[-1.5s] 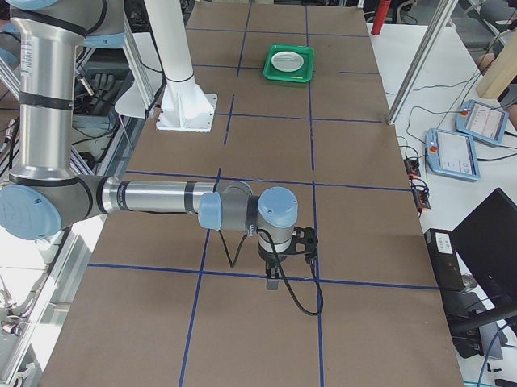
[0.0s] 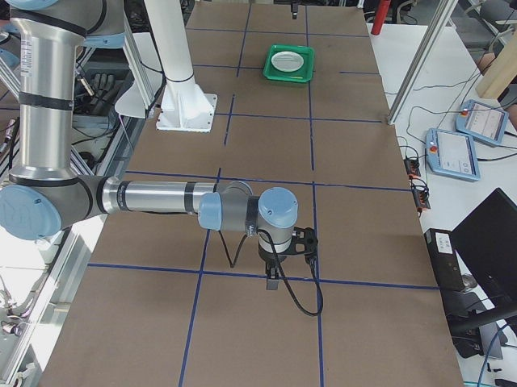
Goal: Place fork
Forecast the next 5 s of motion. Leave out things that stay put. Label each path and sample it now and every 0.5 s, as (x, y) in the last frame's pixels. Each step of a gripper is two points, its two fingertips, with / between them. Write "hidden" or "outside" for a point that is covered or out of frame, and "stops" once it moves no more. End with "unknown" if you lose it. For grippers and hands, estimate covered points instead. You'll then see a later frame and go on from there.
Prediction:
right gripper: (294, 19)/(294, 16) (295, 31)/(295, 28) (294, 46)/(294, 43) (293, 56)/(293, 53) (290, 63)/(290, 59) (288, 64)/(288, 60) (288, 64)/(288, 60) (287, 63)/(287, 60) (286, 60)/(286, 58) (285, 55)/(285, 53) (286, 53)/(286, 51)

